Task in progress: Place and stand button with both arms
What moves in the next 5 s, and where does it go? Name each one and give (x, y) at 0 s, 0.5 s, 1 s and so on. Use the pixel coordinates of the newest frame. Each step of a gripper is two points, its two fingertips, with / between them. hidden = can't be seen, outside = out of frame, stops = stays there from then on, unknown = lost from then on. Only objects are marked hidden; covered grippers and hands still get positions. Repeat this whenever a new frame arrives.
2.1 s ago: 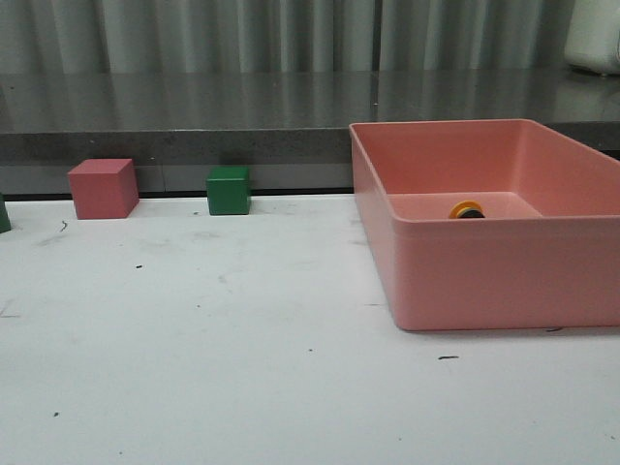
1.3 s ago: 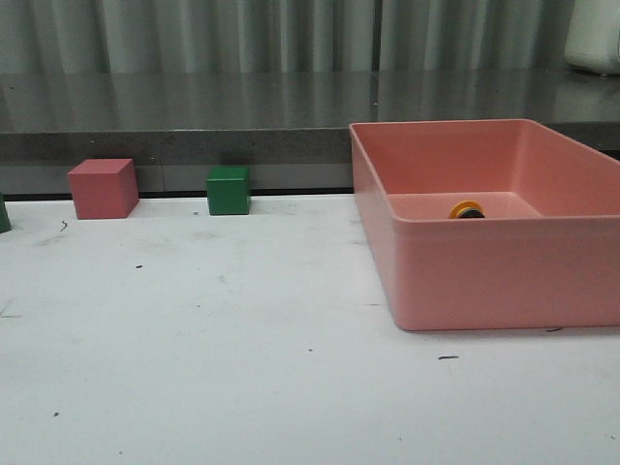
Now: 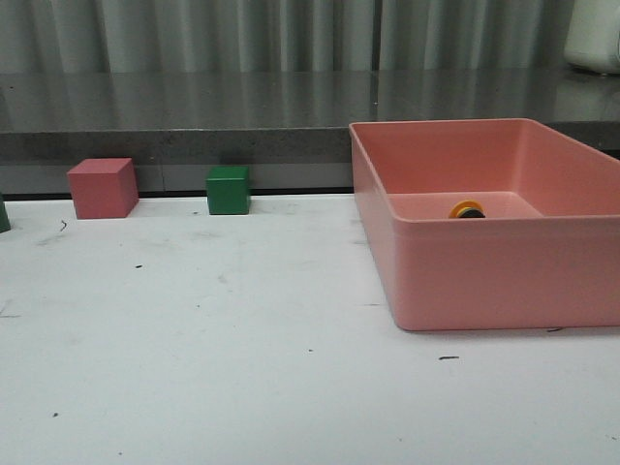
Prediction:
yellow-capped push button: (474, 231) (474, 231) (474, 231) (474, 231) (474, 231) (477, 226) (473, 160) (342, 101) (186, 179) (177, 257) (177, 278)
robot's right gripper: outside outside outside (493, 141)/(562, 151) (441, 215)/(499, 221) (452, 227)/(481, 230) (450, 166)/(479, 170) (305, 44)/(337, 56) (70, 183)/(114, 192) (158, 242)/(193, 248) (157, 266)/(193, 272)

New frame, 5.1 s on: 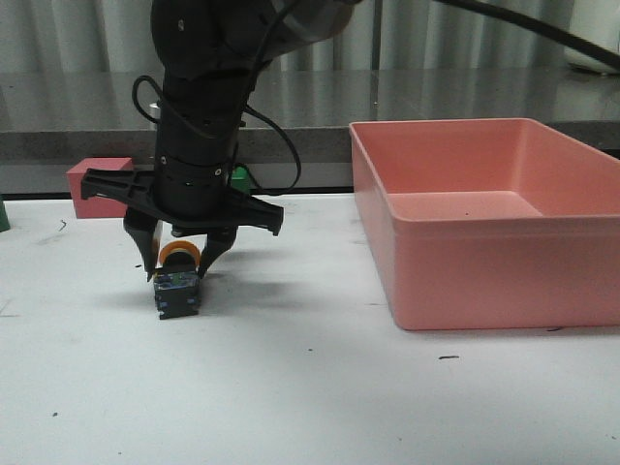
robot's left gripper: outside outside outside outside outside outside outside outside/(80, 122) (139, 263)/(219, 247) (171, 285)/(228, 272) (179, 287)/(209, 282)
robot's right gripper: (154, 265)/(195, 272) (159, 177)/(187, 179) (224, 121)/(224, 121) (510, 39)/(510, 39) outside outside stops

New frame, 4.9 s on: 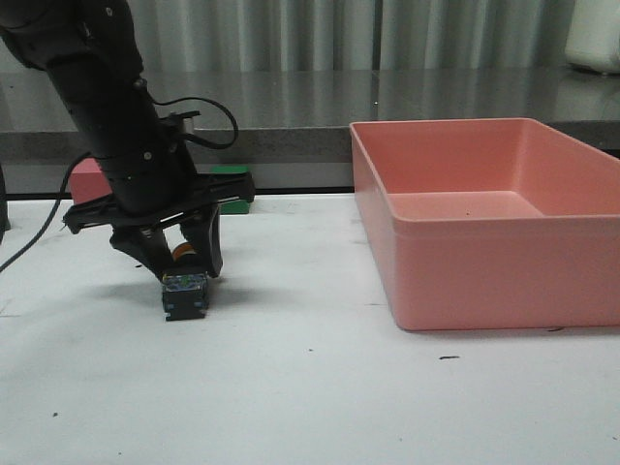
yellow-capped push button: (185, 283) (171, 283) (98, 196) (32, 169) (49, 223) (62, 275) (63, 280) (51, 279) stops
robot's left gripper: (181, 287)/(217, 280) (170, 280)/(199, 277) (95, 177)/(126, 175) (6, 137)/(37, 132) (59, 257)/(88, 259) (61, 269)/(90, 272) (63, 275)/(93, 278) (50, 270)/(102, 276) (26, 242)/(83, 245) outside/(50, 111) outside

